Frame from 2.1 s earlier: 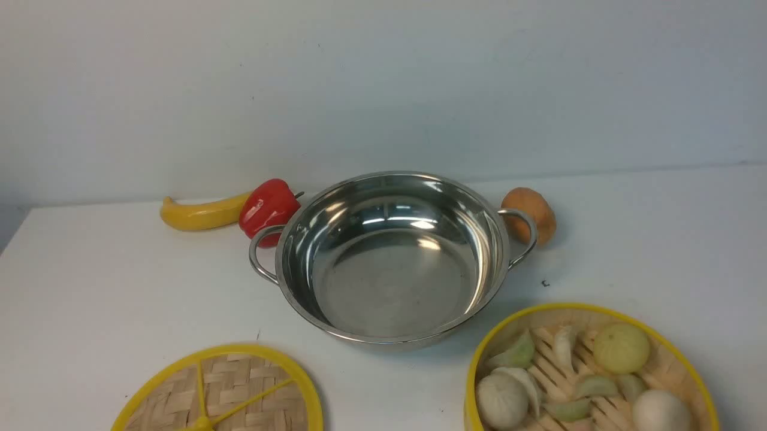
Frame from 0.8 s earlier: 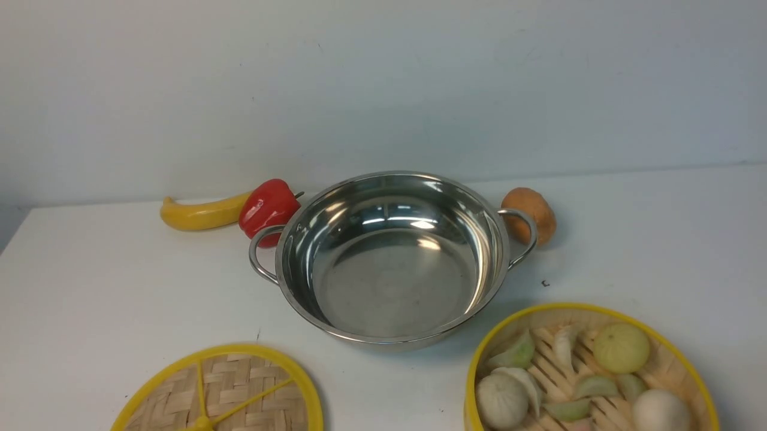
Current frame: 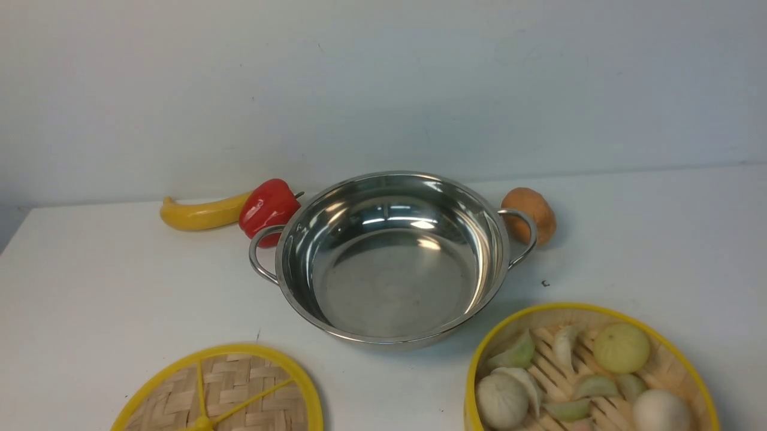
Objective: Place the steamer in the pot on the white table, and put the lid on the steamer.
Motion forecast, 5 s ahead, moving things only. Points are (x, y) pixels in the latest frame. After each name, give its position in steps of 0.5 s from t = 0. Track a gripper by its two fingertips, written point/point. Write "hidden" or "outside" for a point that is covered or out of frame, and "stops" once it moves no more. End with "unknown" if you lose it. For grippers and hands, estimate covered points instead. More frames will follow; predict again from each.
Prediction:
robot's right gripper: outside outside outside outside outside outside (750, 288)/outside (756, 331)/outside (704, 366)/(738, 353) (674, 372)/(706, 358) (667, 373)/(692, 362)

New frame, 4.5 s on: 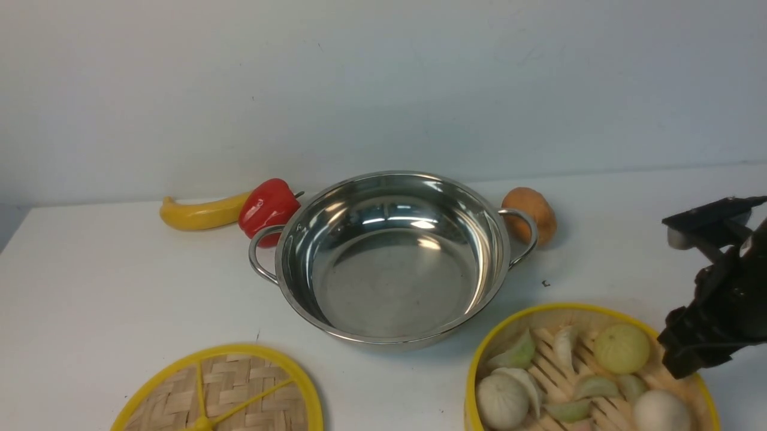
yellow-rimmed bamboo steamer with dumplings: (592, 402) (592, 402) (592, 402) (592, 402) (592, 402) (592, 402) (592, 402) (599, 405) (591, 347) (582, 289) (535, 250)
robot's right gripper: (676, 371)/(708, 357) (666, 373)/(693, 362) (668, 372)/(689, 363) (666, 372)/(686, 363) (660, 385)/(683, 375) (663, 371)/(681, 363) (670, 377)/(685, 370) (678, 382)/(686, 378) (694, 360)/(699, 356) (662, 222)/(668, 219) (640, 203)/(646, 200)

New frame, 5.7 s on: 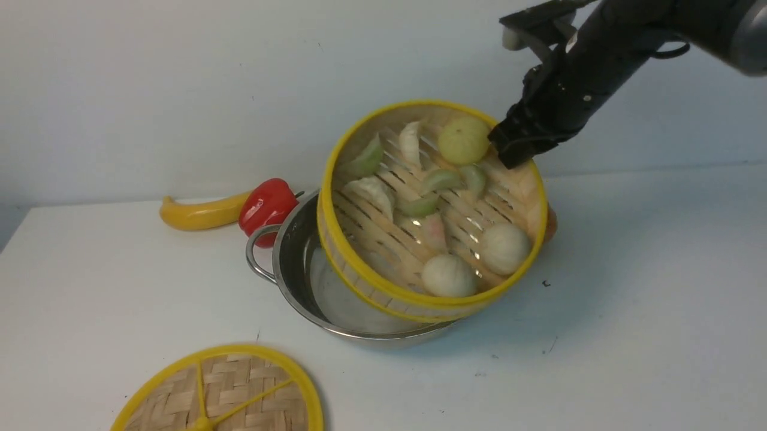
yellow-rimmed bamboo steamer with dumplings: (431, 212) (387, 204) (387, 236) (392, 241) (392, 248) stops
robot's right gripper: (509, 164)/(514, 161) (465, 168)/(470, 167) (461, 205)/(467, 204) (466, 213)/(472, 211) (464, 224)/(473, 222) (453, 211)/(480, 202) (485, 53)/(496, 50) outside outside outside outside

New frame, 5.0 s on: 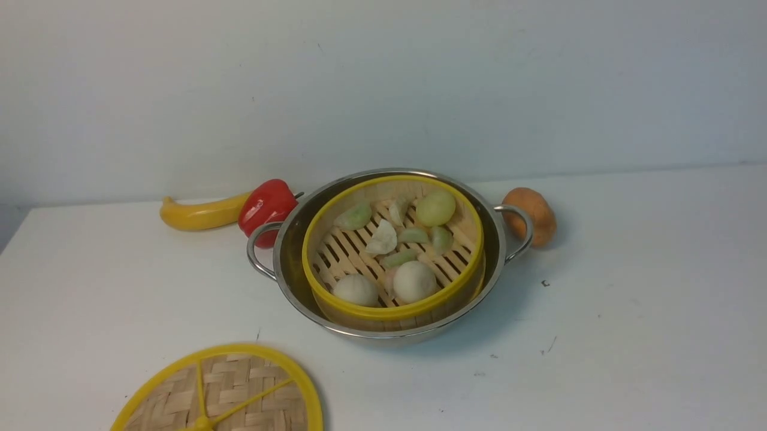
robot's left gripper: outside outside outside outside outside outside outside outside/(29, 413) outside outside (32, 355)/(51, 349)

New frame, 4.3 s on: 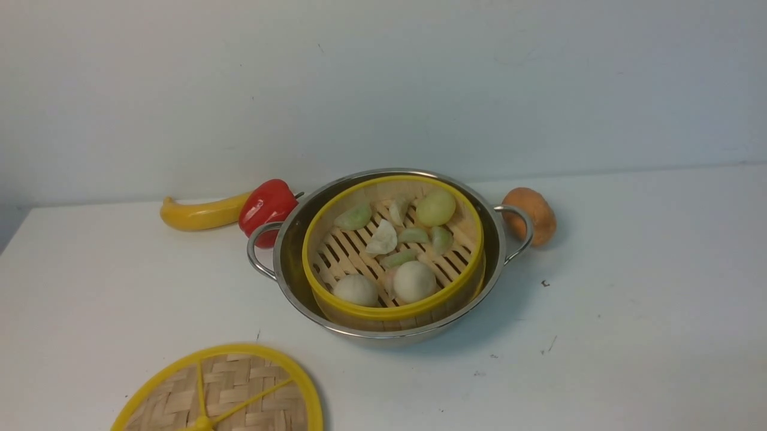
robot's left gripper: outside outside (159, 331)/(180, 328) (130, 302)/(149, 296) (21, 288)/(42, 279) (167, 264)/(180, 265) (262, 297)/(275, 299) (37, 248)/(58, 241) (123, 224)/(139, 221) (216, 263)/(224, 261) outside

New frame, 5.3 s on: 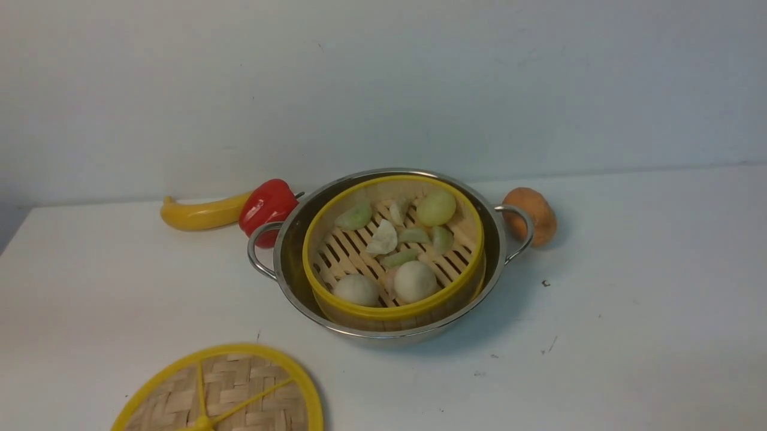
yellow-rimmed woven bamboo lid: (213, 426) (213, 426) (213, 426) (213, 426) (213, 426) (215, 425) (179, 396) (232, 289) (341, 228) (374, 237) (387, 240)
robot's left gripper: outside outside (136, 338)/(154, 339) (214, 395)/(233, 401) (208, 398)/(228, 401) (213, 402)/(233, 406) (180, 412)/(190, 416) (205, 235)/(215, 239) (352, 182)/(360, 187) (391, 186)/(397, 192) (395, 188)/(401, 194)

